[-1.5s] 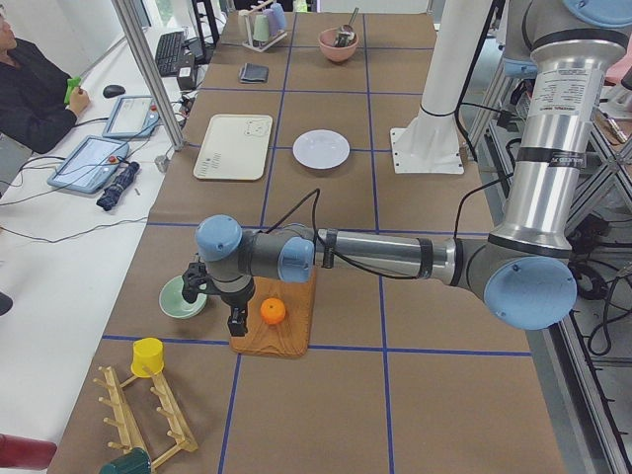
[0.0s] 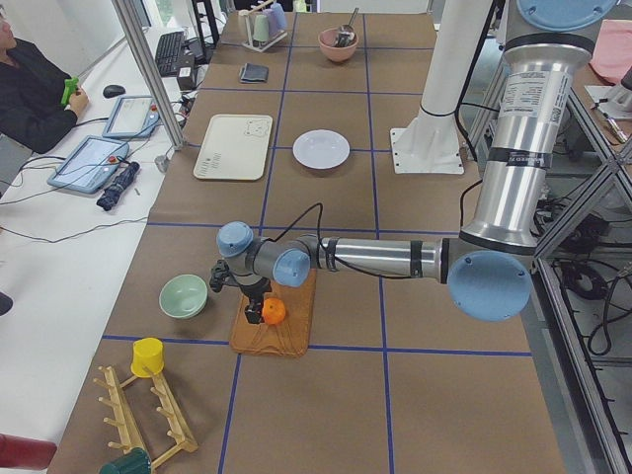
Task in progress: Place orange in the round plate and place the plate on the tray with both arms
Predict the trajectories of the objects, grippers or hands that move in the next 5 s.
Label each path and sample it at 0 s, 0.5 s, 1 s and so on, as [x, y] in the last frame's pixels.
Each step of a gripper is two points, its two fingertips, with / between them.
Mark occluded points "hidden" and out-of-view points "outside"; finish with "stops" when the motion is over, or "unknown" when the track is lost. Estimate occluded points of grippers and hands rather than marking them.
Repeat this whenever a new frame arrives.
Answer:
orange: [273, 311] [273, 311] [273, 312] [273, 309] [272, 293] [272, 278] [266, 192] [289, 162] [310, 144] stops
robot's left gripper: [261, 321]/[269, 293] [264, 328]/[272, 301] [265, 326]/[274, 300] [267, 327]/[276, 300] [274, 317]/[280, 296] [264, 278]/[269, 257] [261, 203]/[263, 185] [293, 158]/[291, 143] [313, 154]/[311, 141] [318, 150]/[316, 138] [318, 150]/[316, 136]

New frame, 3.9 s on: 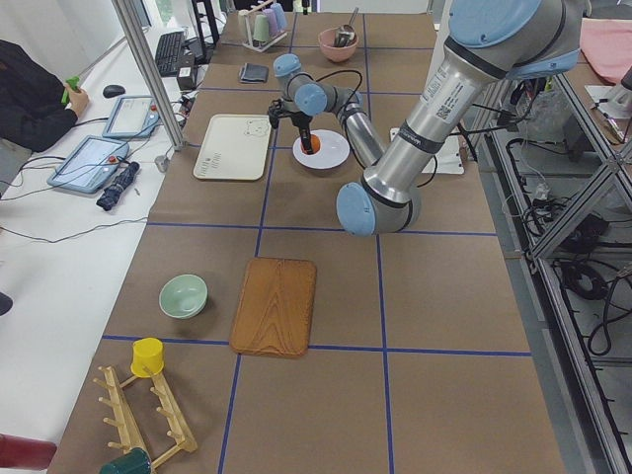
robot's left gripper: [310, 154]/[309, 141] [316, 150]/[314, 137] [319, 150]/[317, 137] [314, 151]/[311, 134] [287, 162]/[287, 144] [276, 175]/[276, 157] [272, 184]/[272, 166] [271, 188]/[271, 170] [263, 198]/[264, 180] [260, 204]/[262, 185] [258, 206]/[260, 187]
robot's right gripper: [305, 13]/[307, 6] [303, 13]/[306, 6] [302, 14]/[305, 7] [299, 14]/[301, 8] [300, 27]/[303, 24] [301, 56]/[306, 53] [309, 89]/[314, 87] [320, 110]/[322, 110] [322, 118]/[324, 120] [320, 121]/[323, 124] [321, 122]/[324, 126]

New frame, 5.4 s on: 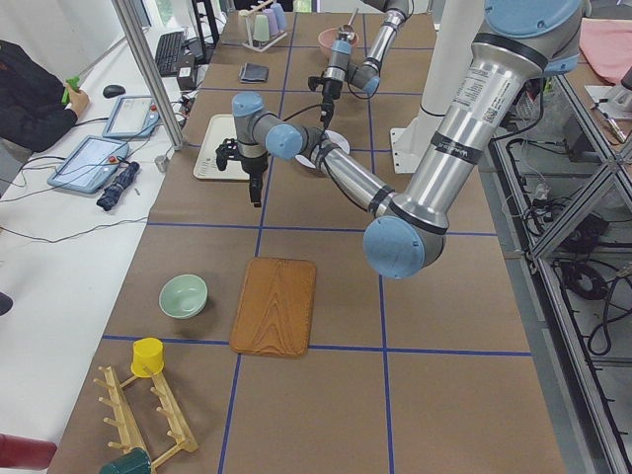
robot's right gripper: [322, 122]/[325, 127] [323, 125]/[326, 130] [321, 130]/[324, 134] [321, 130]/[324, 135] stops

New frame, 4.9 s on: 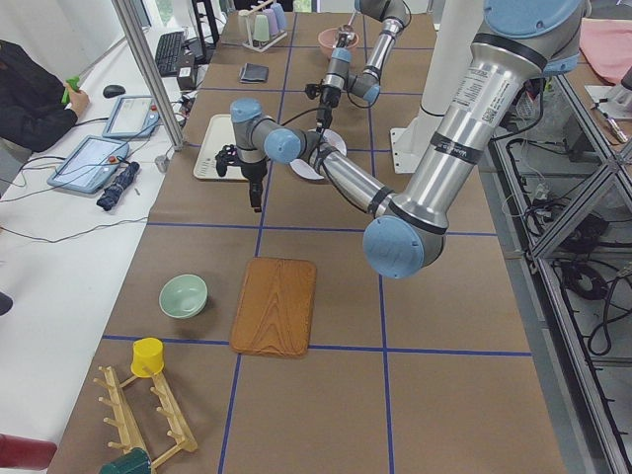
white round plate: [318, 155] [317, 155] [315, 153] [310, 145] [291, 137] [272, 131] [253, 135] [243, 136] [239, 137] [236, 138] [233, 140]
robot's left gripper: [258, 212]/[260, 193] [258, 211]/[260, 192] [258, 211]/[260, 192] [258, 211]/[260, 192] [256, 210]/[257, 191] [254, 212]/[256, 193] [242, 219]/[247, 199] [232, 227]/[240, 207] [225, 228]/[234, 207] stops
robot's right gripper: [317, 132]/[320, 136] [318, 134]/[319, 136] [317, 133]/[318, 133] [313, 126]/[313, 127] [290, 116]/[290, 116] [261, 106]/[261, 107] [246, 109]/[246, 109] [242, 114]/[243, 114] [240, 117]/[241, 118] [238, 121]/[238, 121] [237, 122]/[238, 122]

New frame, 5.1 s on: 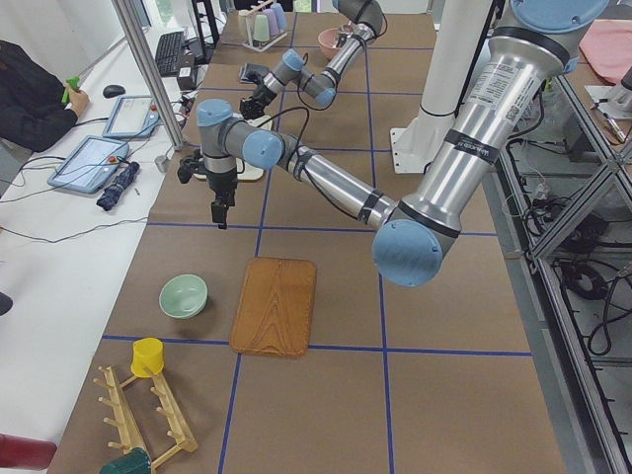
robot's left gripper: [223, 228]/[231, 208] [223, 228]/[231, 207] [223, 227]/[231, 206] [222, 227]/[230, 206] [222, 226]/[230, 205] [222, 234]/[230, 213] [219, 259]/[231, 235] [226, 316]/[239, 285] [245, 346]/[253, 311] [260, 361]/[266, 325] [261, 360]/[266, 324]
robot's right gripper: [238, 122]/[238, 123] [238, 123]/[239, 123] [236, 121]/[244, 124] [245, 121]/[257, 121] [258, 109]/[267, 102] [265, 71]/[270, 62] [284, 43]/[284, 32] [296, 19]/[295, 10] [302, 9]/outside [307, 12]/[306, 3] [309, 12]/[308, 4]

